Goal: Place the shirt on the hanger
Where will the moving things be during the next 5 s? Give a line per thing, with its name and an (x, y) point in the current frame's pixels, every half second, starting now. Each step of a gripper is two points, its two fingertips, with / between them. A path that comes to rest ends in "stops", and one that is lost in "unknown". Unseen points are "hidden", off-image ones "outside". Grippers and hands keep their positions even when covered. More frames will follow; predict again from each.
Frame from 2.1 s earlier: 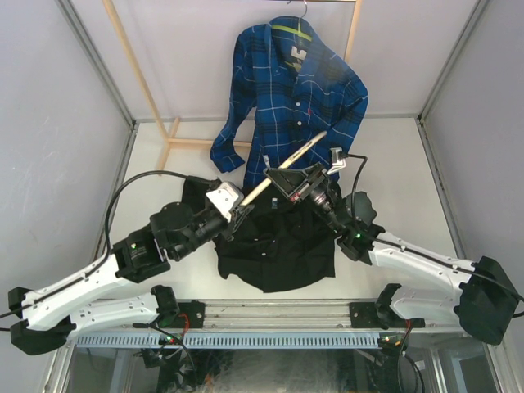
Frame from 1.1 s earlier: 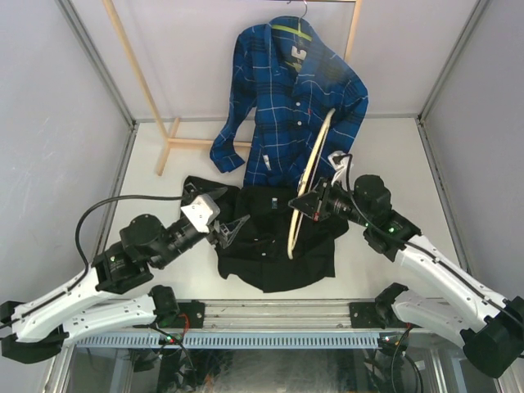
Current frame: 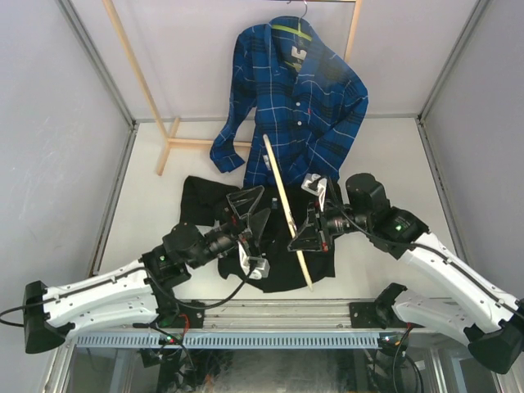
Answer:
cream hanger with metal hook: (288, 213) (287, 222) (286, 231) (287, 244) (283, 238) (279, 227) (277, 220) (272, 235) (269, 248) (266, 247) (275, 221)
robot's left gripper: (264, 190)/(270, 210) (250, 201)/(258, 222) (256, 214)/(257, 232) (260, 227)/(256, 237) (258, 229)/(258, 231) (254, 228)/(254, 230) (247, 201)/(248, 204) (242, 223)/(242, 226) (235, 233)/(235, 236) (233, 226)/(237, 243) (216, 192)/(242, 218)
robot's right gripper: (288, 246)/(288, 246) (295, 250)/(295, 249) (303, 257)/(303, 256) (305, 269)/(305, 267) (302, 269)/(303, 259) (303, 256)/(310, 233) (315, 239)/(327, 216) (316, 248)/(326, 223) (296, 264)/(299, 247) (286, 260)/(287, 256) (296, 228)/(298, 226)

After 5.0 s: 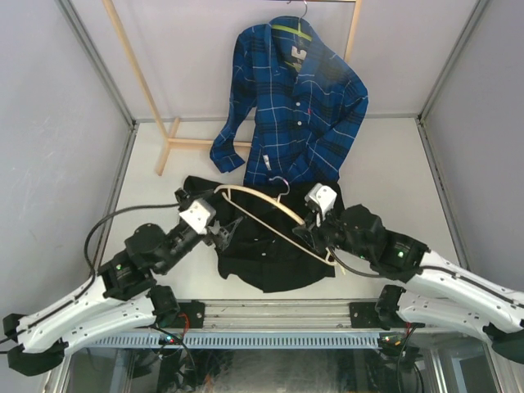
cream hanger with metal hook: (276, 218) (299, 199) (307, 197) (318, 197) (318, 200) (318, 201) (317, 202) (316, 203) (313, 202) (303, 215) (291, 211)
robot's left gripper: (216, 192)/(242, 216) (208, 189)/(237, 197) (213, 202)/(240, 203) (214, 188)/(241, 187) (232, 198)/(250, 198) (241, 204)/(249, 204) (240, 205)/(247, 206) (236, 210)/(236, 210) (230, 171)/(230, 171) (221, 172)/(221, 172) (226, 173)/(226, 173)
robot's right gripper: (296, 227)/(298, 225) (311, 206)/(313, 205) (317, 204)/(319, 203) (329, 207)/(331, 206) (328, 210)/(331, 209) (328, 210)/(330, 210) (329, 210)/(331, 210) (330, 212)/(332, 211) (332, 218)/(334, 216) (321, 228)/(322, 226) (304, 222)/(306, 220)

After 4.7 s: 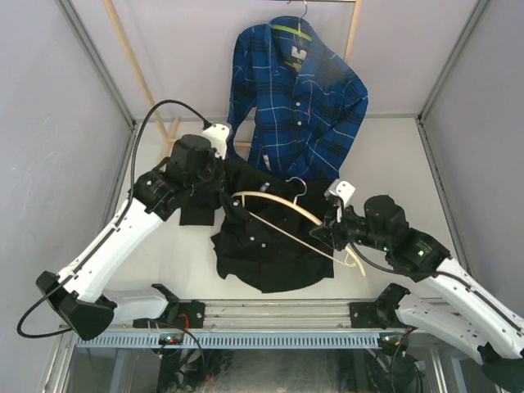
cream hanger with metal hook: (297, 220) (286, 203) (275, 186) (273, 181) (282, 175) (297, 175) (307, 186) (311, 198) (313, 207) (309, 214) (306, 211)
black button-up shirt: (264, 224) (262, 225) (259, 225) (257, 219) (258, 212) (267, 211) (274, 216) (277, 221) (276, 224) (273, 225) (271, 224)
robot's left gripper: (223, 171)/(223, 171) (237, 174)/(237, 174) (263, 175)/(263, 175) (280, 181)/(281, 182) (248, 166)/(270, 187) (164, 156)/(200, 171) (214, 173)/(233, 185) (210, 178)/(210, 178) (201, 161)/(201, 161) (187, 142)/(187, 142) (174, 139)/(194, 148)
robot's right gripper: (312, 230)/(313, 228) (297, 213)/(299, 211) (289, 200)/(291, 198) (283, 200)/(285, 198) (292, 193)/(294, 191) (321, 201)/(323, 198) (329, 214)/(331, 211) (335, 220)/(337, 217) (340, 228)/(342, 225) (337, 238)/(338, 234) (336, 238)/(337, 234)

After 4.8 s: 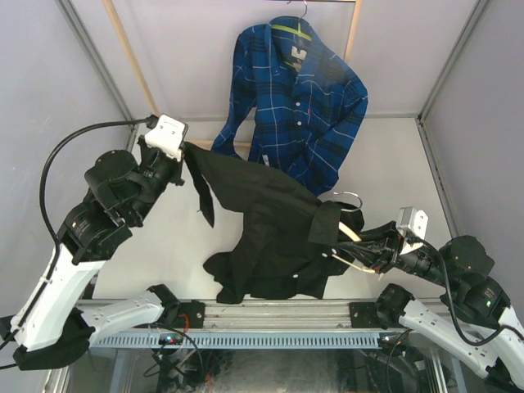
cream hanger with metal hook: (308, 215) (303, 206) (298, 199) (296, 212) (294, 225) (292, 238) (289, 241) (286, 244) stops
black button-up shirt: (272, 224) (269, 224) (267, 226) (266, 234) (264, 243) (263, 251) (262, 253) stops
robot's left gripper: (184, 141)/(186, 142) (161, 139)/(194, 154) (212, 148)/(237, 177) (244, 173)/(256, 203) (266, 202)/(268, 224) (267, 213)/(268, 233) (264, 214)/(265, 234) (258, 209)/(260, 236) (275, 232)/(275, 242) (271, 228)/(271, 245) (264, 230)/(264, 243)
robot's right gripper: (336, 240)/(338, 237) (334, 226)/(335, 223) (317, 221)/(318, 218) (311, 232)/(312, 229) (308, 240)/(309, 237) (309, 244)/(309, 241) (307, 246)/(308, 242) (308, 254)/(308, 250) stops

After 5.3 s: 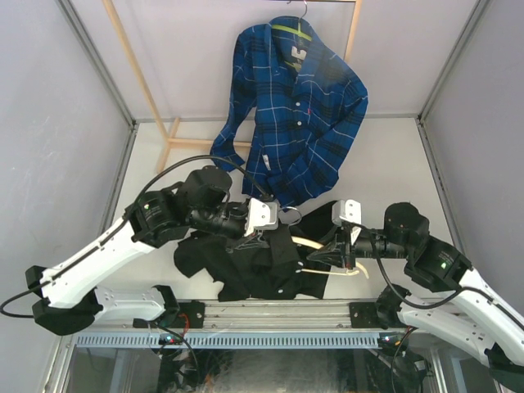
cream hanger with metal hook: (283, 247) (269, 243) (243, 222) (238, 212) (234, 204) (234, 202) (235, 206) (236, 210) stops
black button-up shirt: (260, 256) (257, 256) (247, 251) (244, 249) (242, 247) (242, 247) (243, 247) (245, 247) stops
robot's left gripper: (270, 242)/(270, 245) (255, 238)/(255, 242) (223, 220)/(225, 224) (214, 205)/(216, 209) (214, 204)/(216, 208) (215, 203)/(217, 206) (216, 207)/(217, 210) (218, 211)/(220, 215) stops
robot's right gripper: (307, 255)/(307, 252) (316, 249)/(320, 233) (339, 233)/(350, 220) (307, 233)/(319, 223) (290, 230)/(300, 224) (290, 229)/(294, 227) (304, 214)/(304, 214) (318, 201)/(318, 201) (323, 192)/(324, 192) (330, 193)/(331, 193) (332, 190)/(333, 190)

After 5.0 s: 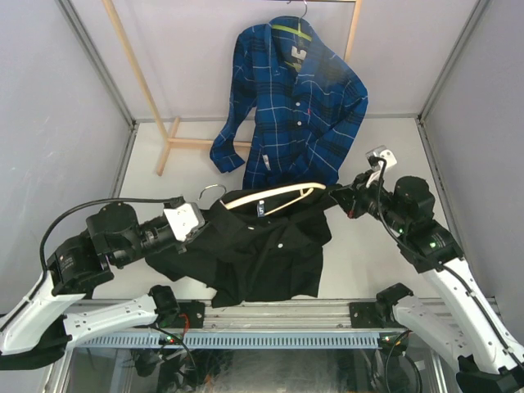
cream hanger with metal hook: (235, 211) (234, 212) (235, 213) (238, 207) (241, 201) (245, 189) (245, 190) (244, 202) (256, 228) (258, 231) (260, 234)
black button-up shirt: (246, 244) (246, 244) (247, 243) (252, 239) (256, 234) (256, 229) (258, 229) (255, 237) (253, 256) (257, 256) (260, 256)
robot's left gripper: (217, 213)/(219, 216) (215, 215)/(217, 218) (217, 216)/(219, 219) (221, 212)/(223, 216) (223, 202)/(225, 205) (221, 185)/(224, 187) (224, 186)/(226, 189) (225, 195)/(227, 198) (241, 220)/(241, 223) (244, 219)/(245, 222) (246, 218)/(246, 221)
robot's right gripper: (331, 190)/(332, 190) (330, 188)/(330, 188) (336, 184)/(337, 184) (341, 181)/(342, 181) (336, 189)/(336, 188) (304, 220)/(304, 220) (283, 227)/(283, 226) (313, 229)/(321, 213) (312, 223)/(321, 205) (274, 210)/(280, 194) (262, 211)/(265, 200)

